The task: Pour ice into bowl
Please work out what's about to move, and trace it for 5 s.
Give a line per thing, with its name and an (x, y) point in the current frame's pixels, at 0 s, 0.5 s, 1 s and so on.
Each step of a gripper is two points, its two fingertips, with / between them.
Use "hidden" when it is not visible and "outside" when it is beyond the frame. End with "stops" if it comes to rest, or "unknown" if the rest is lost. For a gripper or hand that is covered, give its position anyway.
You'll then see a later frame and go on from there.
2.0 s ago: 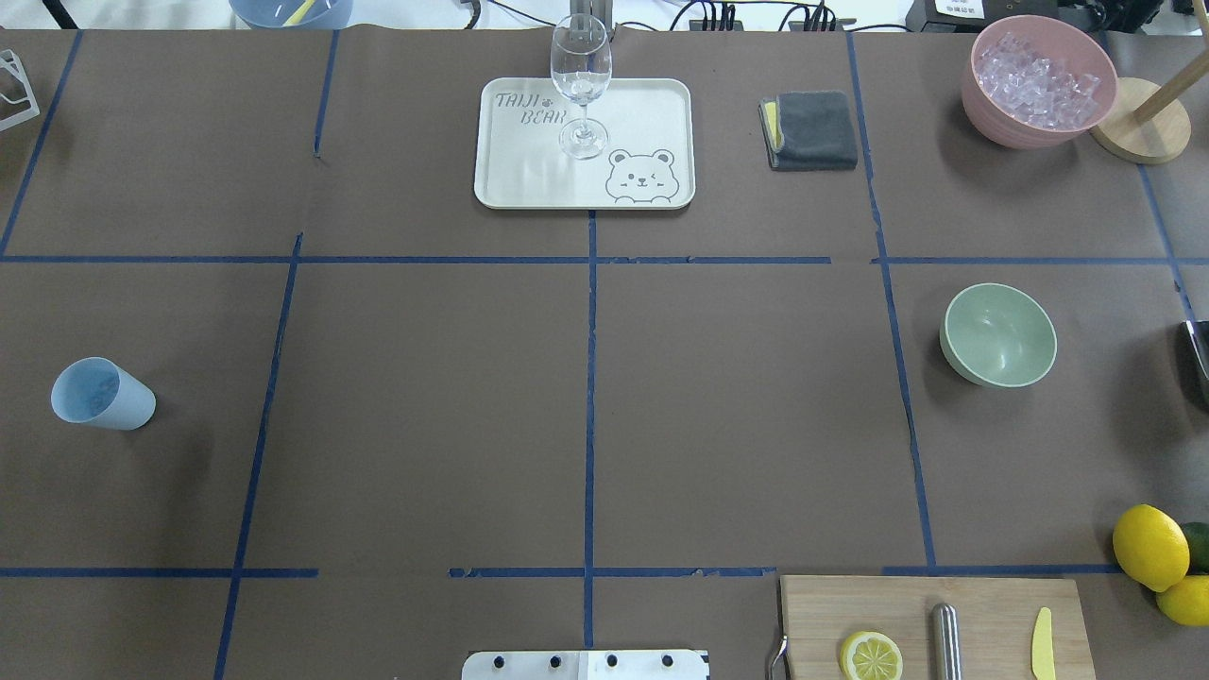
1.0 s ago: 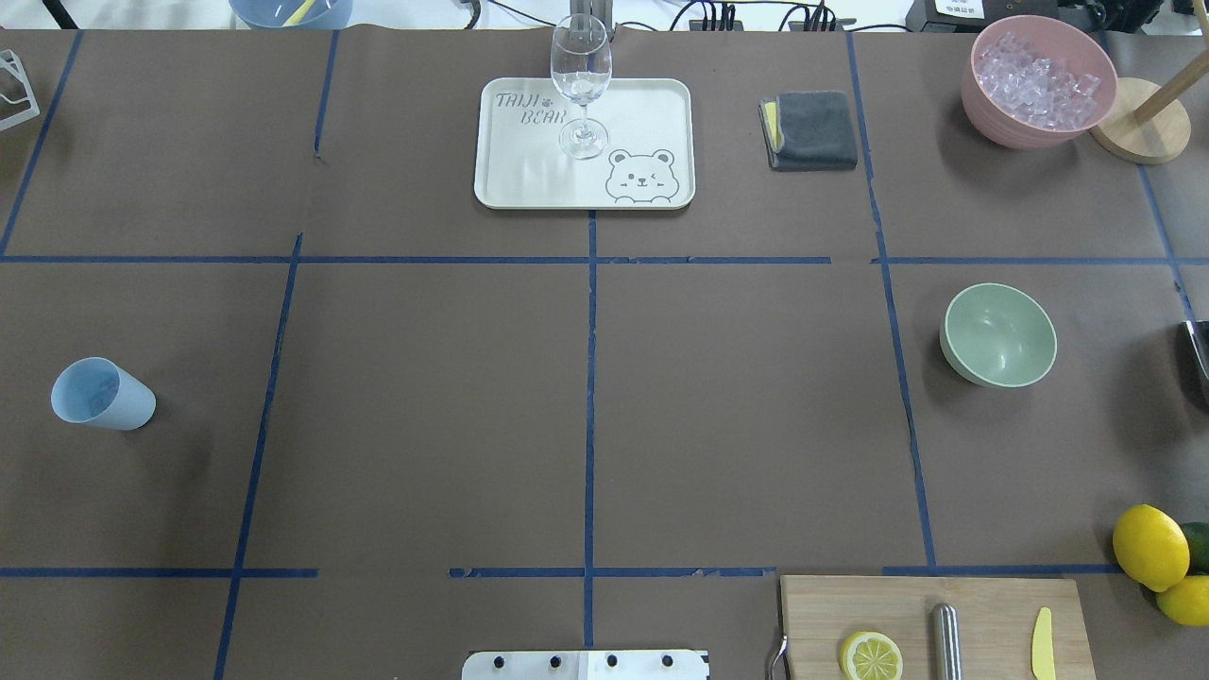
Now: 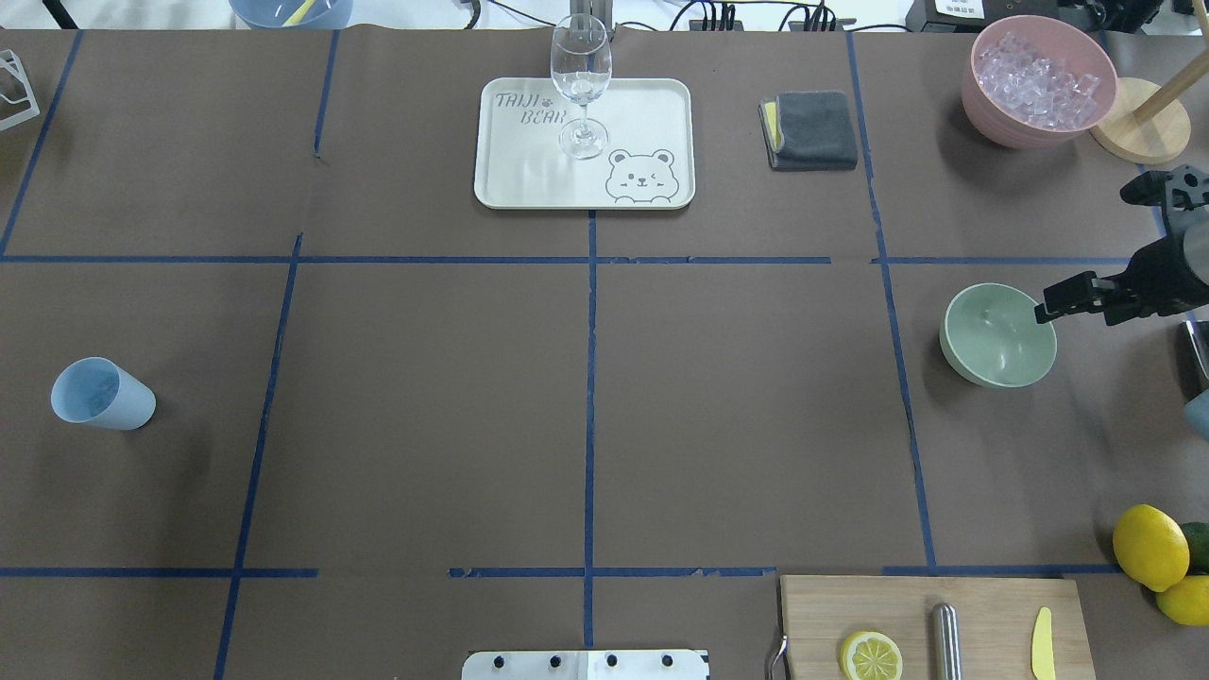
green bowl: (997, 336) (997, 336) (984, 330) (969, 324) (786, 337) (513, 360) (455, 374) (475, 383) (487, 385) stops
robot's left gripper: outside outside outside outside outside outside outside outside outside outside outside/(50, 310)
robot's right gripper: (1043, 315)/(1108, 317) (1016, 334)/(1077, 338) (1022, 345)/(1044, 346) (997, 325)/(1000, 325) (772, 345)/(775, 346) (554, 386)/(558, 387) (507, 399)/(511, 400) (529, 404)/(532, 406) (537, 405)/(542, 407) (570, 351)/(619, 375) (740, 256)/(809, 289)

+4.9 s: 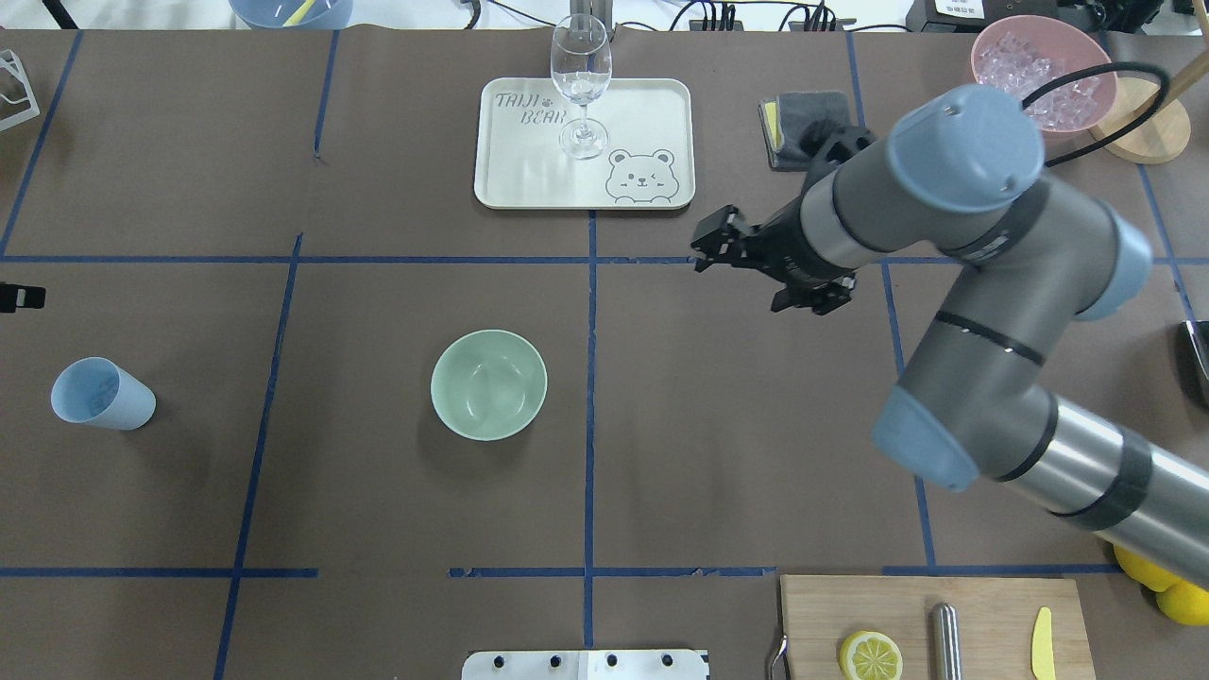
robot's left gripper: outside/(41, 296) outside/(38, 377) outside/(12, 379) outside/(47, 413) (28, 421)/(103, 432) (53, 433)/(128, 444) (60, 433)/(132, 441) (65, 430)/(138, 438) (63, 423)/(136, 429) (62, 411)/(136, 416) (73, 401)/(148, 405)
robot's right gripper: (705, 268)/(773, 303) (810, 246)/(880, 271) stops

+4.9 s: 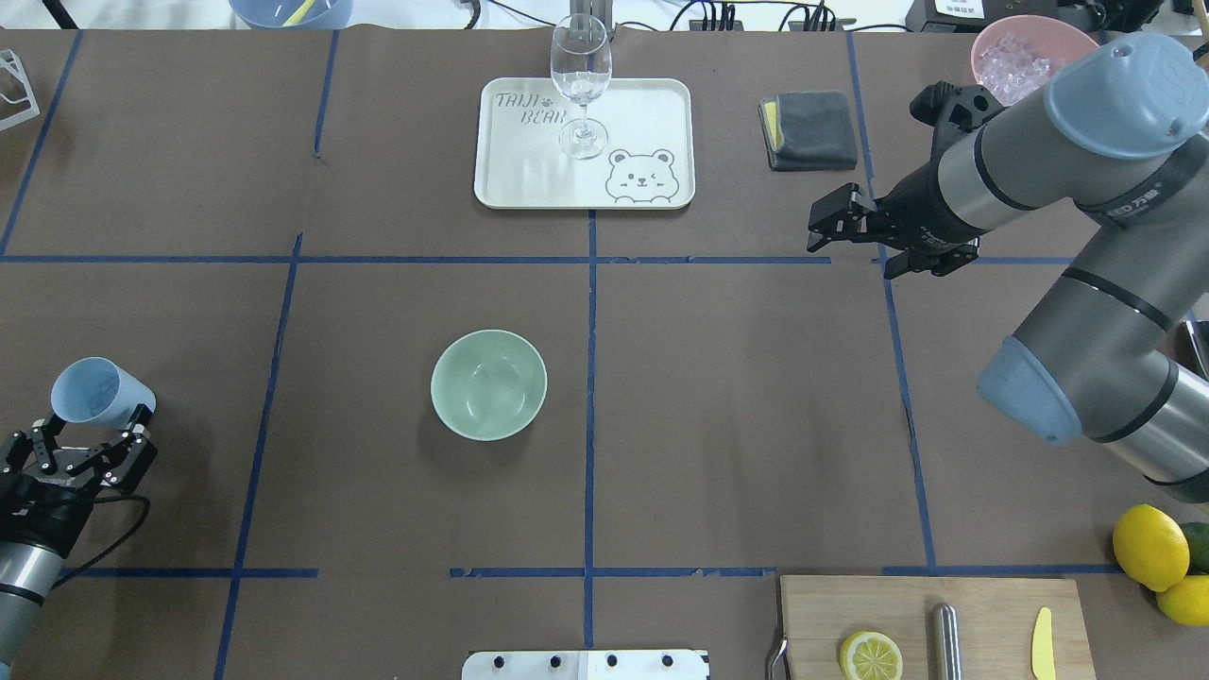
light blue cup: (102, 393) (102, 393) (102, 393) (102, 393) (126, 383) (164, 367) (208, 352) (301, 336) (343, 357) (385, 378) (442, 386)
clear ice cubes: hidden hidden hidden hidden hidden hidden (215, 359) (303, 344) (343, 363) (383, 382) (433, 388)
robot's left gripper: (72, 402)/(147, 406) (76, 396)/(151, 401) (77, 394)/(151, 398) (93, 394)/(166, 397) (94, 386)/(164, 388) (115, 376)/(166, 377) (209, 341)/(260, 350) (300, 319)/(353, 338) (341, 332)/(390, 363) (384, 349)/(422, 387) (431, 345)/(452, 387)

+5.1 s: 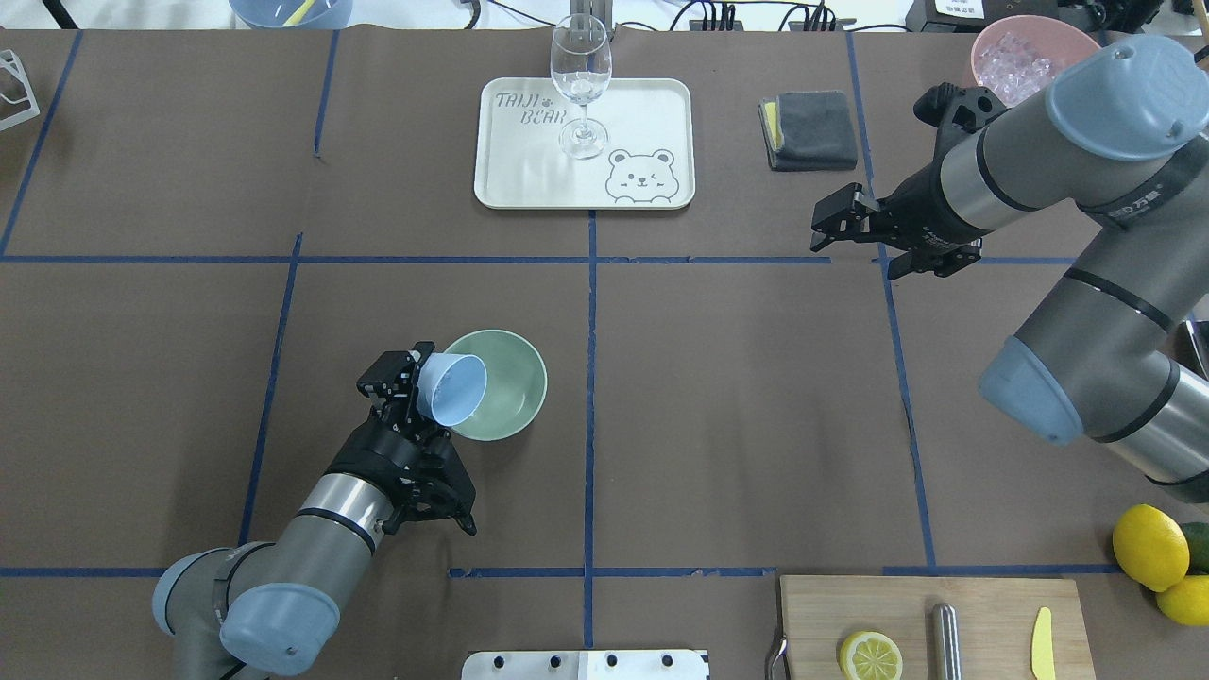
light blue cup: (448, 387) (445, 380) (438, 372) (436, 366) (435, 361) (433, 355) (421, 354) (382, 355) (318, 360) (228, 371) (143, 379)
clear ice cubes: (438, 389) hidden hidden hidden hidden (491, 393) stops
robot's left gripper: (432, 345)/(451, 386) (437, 335)/(440, 375) (446, 329)/(435, 367) (454, 333)/(431, 368) (450, 331)/(421, 363) (446, 313)/(421, 349) (409, 309)/(413, 352) (353, 325)/(389, 361) (296, 352)/(350, 371) (224, 365)/(283, 374) (138, 376)/(195, 382)

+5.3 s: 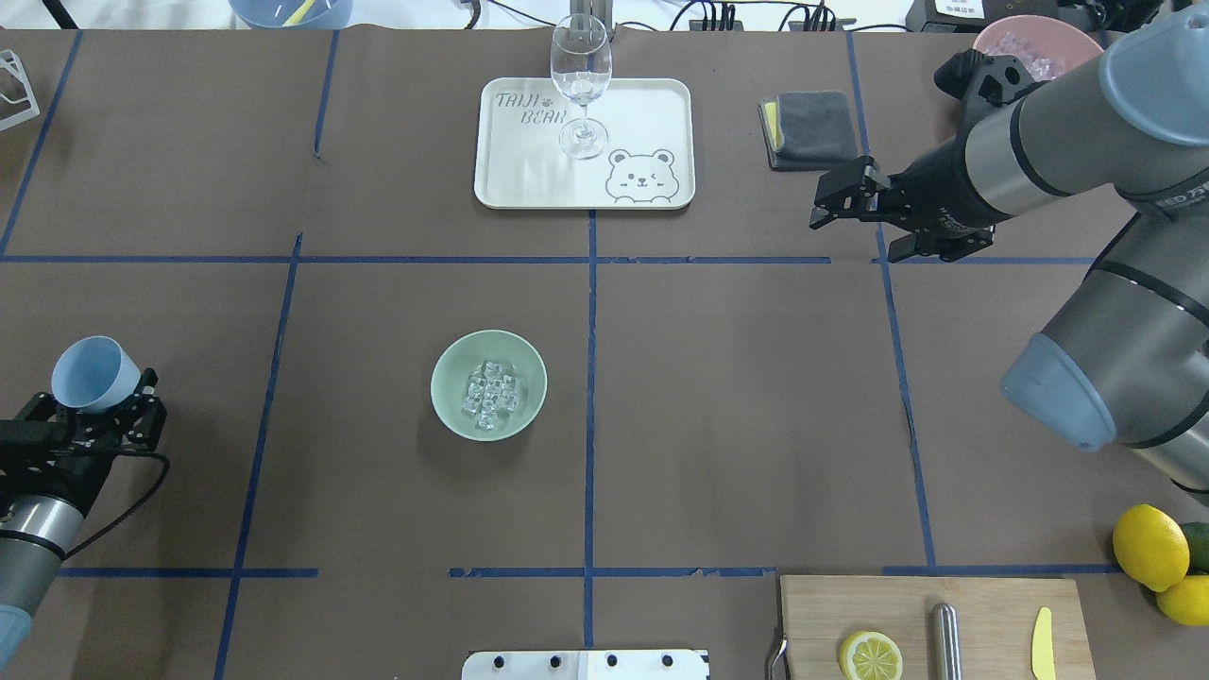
light blue cup: (98, 376) (62, 376) (73, 375) (84, 374) (87, 375) (89, 376) (92, 378) (94, 378) (91, 381) (81, 387) (81, 387)
robot's left gripper: (98, 371)/(156, 375) (65, 370)/(118, 371) (82, 371)/(134, 373) (87, 370)/(139, 371) (88, 370)/(140, 371) (92, 372)/(144, 373) (91, 375)/(150, 378) (84, 374)/(155, 382) (65, 379)/(136, 393) (37, 407)/(106, 425) (7, 446)/(72, 477)

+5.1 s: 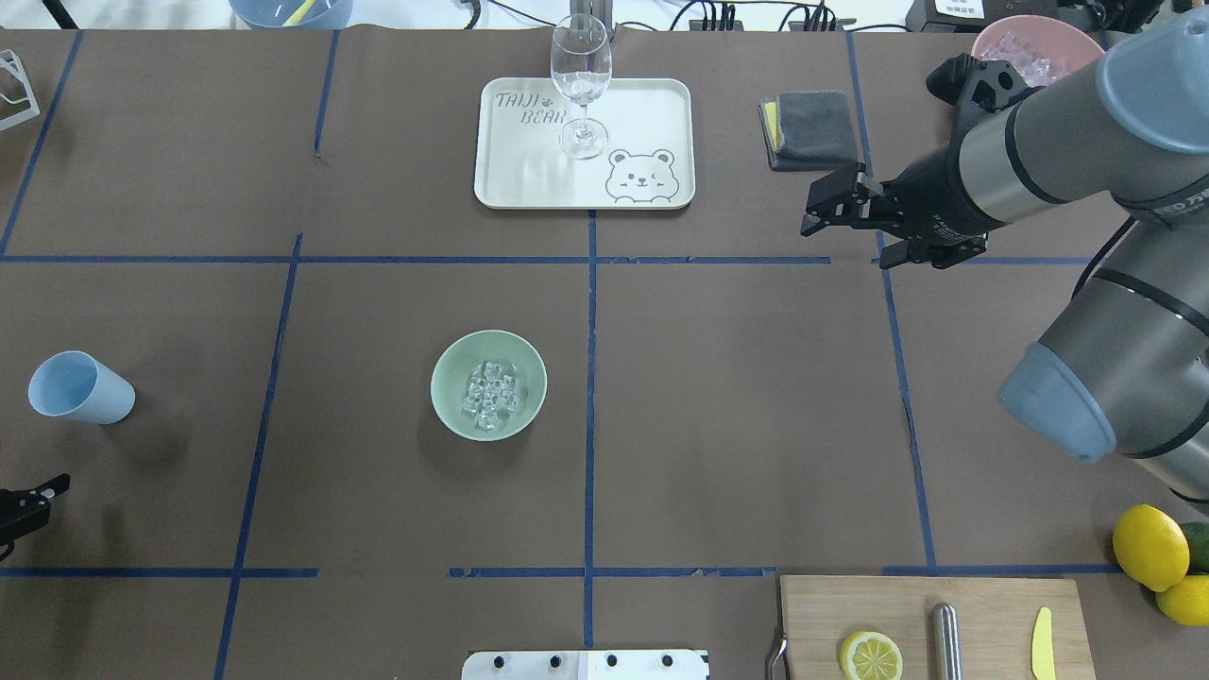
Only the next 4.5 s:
green bowl: (489, 385) (489, 385) (489, 385) (489, 385) (489, 385) (489, 385) (490, 381) (543, 346) (724, 313) (852, 293)
clear ice cubes: (491, 393) (491, 393) (491, 393) (491, 393) (491, 394) (491, 397) (492, 395) (541, 359) (710, 328) (831, 312)
robot's left gripper: (2, 448)/(66, 481) outside outside outside outside outside outside outside outside outside
robot's right gripper: (804, 230)/(876, 259) (730, 256)/(803, 288) (607, 324)/(680, 357) (503, 352)/(571, 383) (505, 378)/(573, 400) (515, 392)/(573, 408) (539, 406)/(546, 408) (593, 360)/(597, 362) (798, 318)/(802, 319) (1001, 308)/(1005, 308)

